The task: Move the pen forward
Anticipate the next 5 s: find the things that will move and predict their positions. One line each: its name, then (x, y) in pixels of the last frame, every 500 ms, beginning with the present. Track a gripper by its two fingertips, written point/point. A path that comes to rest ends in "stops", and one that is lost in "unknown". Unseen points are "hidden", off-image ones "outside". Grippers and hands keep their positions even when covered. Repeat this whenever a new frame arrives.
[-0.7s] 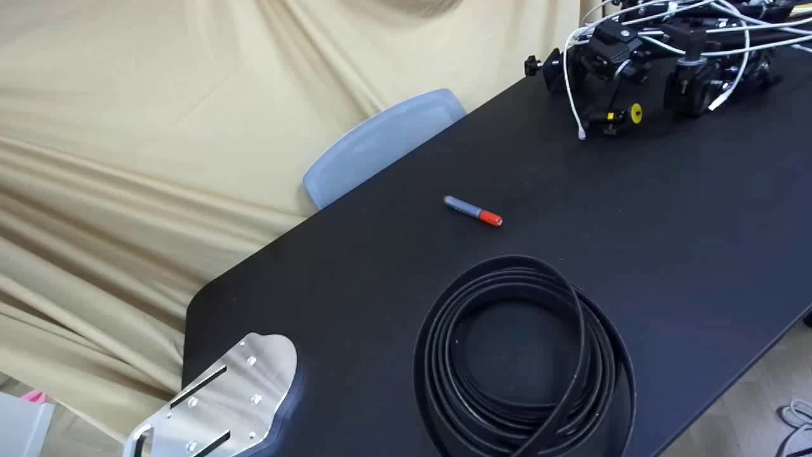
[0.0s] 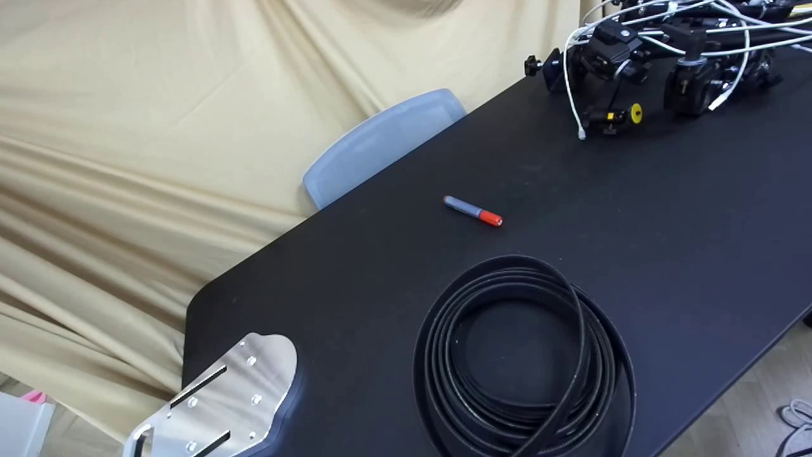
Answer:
gray pen with red cap: (473, 211) (473, 211) (473, 211) (473, 211) (473, 211) (473, 211) (473, 211) (472, 206) (470, 201) (469, 194) (488, 178)
black two-finger robot gripper: outside outside (581, 110)/(614, 75) (540, 135)/(577, 100) (492, 163)/(535, 129) (479, 195)/(517, 162) (465, 209)/(502, 179) (462, 208)/(489, 185) (461, 205)/(477, 190) (461, 201)/(466, 193) (477, 186)/(483, 177)

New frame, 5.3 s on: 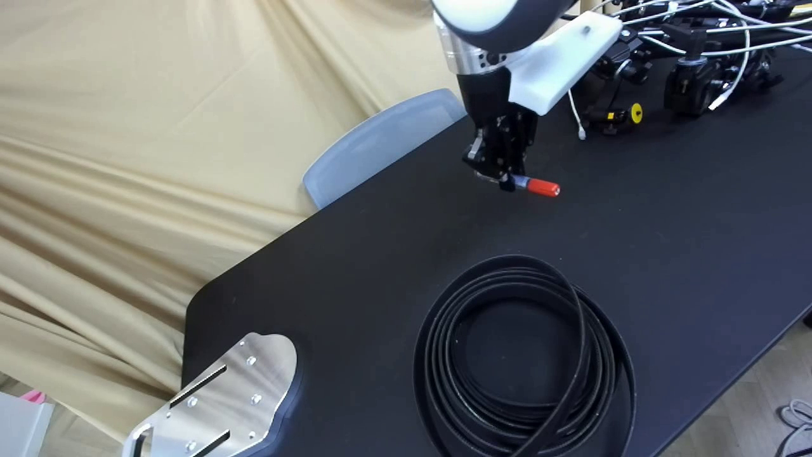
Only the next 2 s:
gray pen with red cap: (520, 182) (601, 175) (641, 179) (642, 193) (643, 204)
black two-finger robot gripper: (507, 190)/(514, 180) (589, 184)/(595, 173) (628, 185)/(634, 175) (616, 196)/(645, 178) (606, 204)/(655, 180)

